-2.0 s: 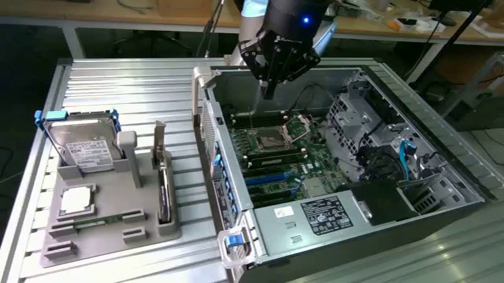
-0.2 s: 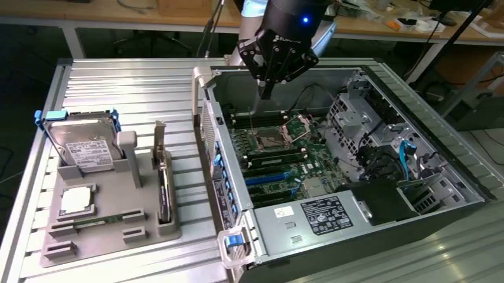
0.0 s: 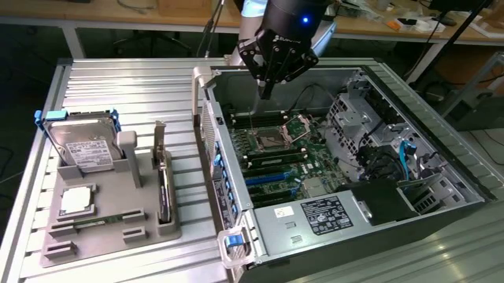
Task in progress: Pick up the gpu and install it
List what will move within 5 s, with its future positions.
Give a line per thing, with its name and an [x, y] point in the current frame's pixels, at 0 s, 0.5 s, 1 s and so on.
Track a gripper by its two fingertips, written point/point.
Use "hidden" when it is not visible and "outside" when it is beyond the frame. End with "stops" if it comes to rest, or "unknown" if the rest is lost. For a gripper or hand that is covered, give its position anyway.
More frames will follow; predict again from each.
black two-finger gripper: [263, 98]/[268, 98] [260, 98]/[265, 98] [256, 99]/[261, 99] [253, 99]/[258, 99] [252, 99]/[257, 99] [251, 99]/[255, 99] [249, 99]/[254, 99] [248, 99]/[253, 99] [247, 99]/[252, 99] stops

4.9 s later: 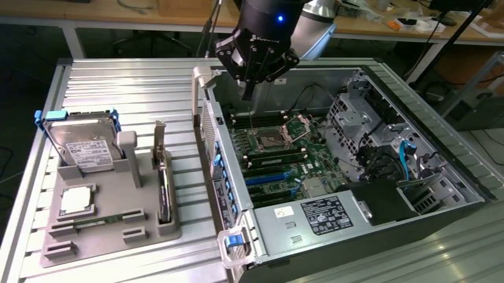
black two-finger gripper: [244, 100]/[249, 100] [243, 100]/[247, 100] [241, 100]/[246, 100] [241, 100]/[245, 100] [240, 100]/[245, 100] [239, 100]/[244, 100] [238, 100]/[243, 100] [237, 100]/[242, 100] [235, 100]/[240, 100] stops

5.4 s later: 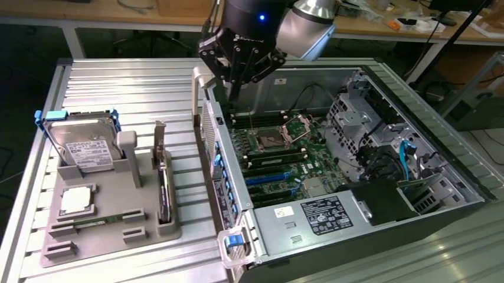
black two-finger gripper: [230, 101]/[235, 101] [228, 101]/[233, 101] [227, 101]/[232, 101] [226, 101]/[231, 101] [226, 101]/[230, 101] [224, 101]/[229, 101] [221, 101]/[225, 101] [217, 102]/[222, 102] [213, 102]/[218, 102] stops

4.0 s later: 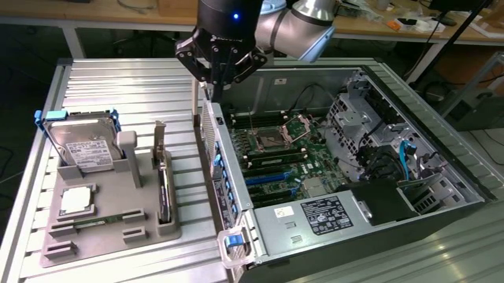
black two-finger gripper: [213, 102]/[218, 102] [211, 102]/[216, 102] [209, 102]/[214, 102] [207, 102]/[212, 102] [205, 102]/[210, 102] [203, 103]/[208, 103] [200, 103]/[206, 103] [198, 103]/[203, 103] [195, 103]/[200, 103] [192, 103]/[197, 103] [189, 103]/[194, 103]

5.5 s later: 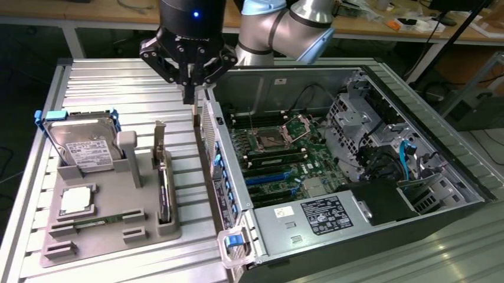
black two-finger gripper: [186, 104]/[191, 104] [183, 104]/[189, 104] [181, 104]/[187, 104] [177, 104]/[183, 104] [174, 105]/[179, 105] [170, 105]/[176, 105] [166, 105]/[172, 105] [161, 105]/[168, 105] [158, 105]/[164, 105] stops

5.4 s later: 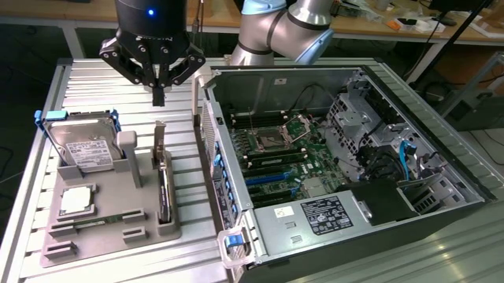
black two-finger gripper: [155, 105]/[161, 105] [150, 105]/[167, 105] [144, 104]/[172, 104] [139, 104]/[178, 104] [139, 104]/[178, 104] [139, 105]/[178, 105] stops

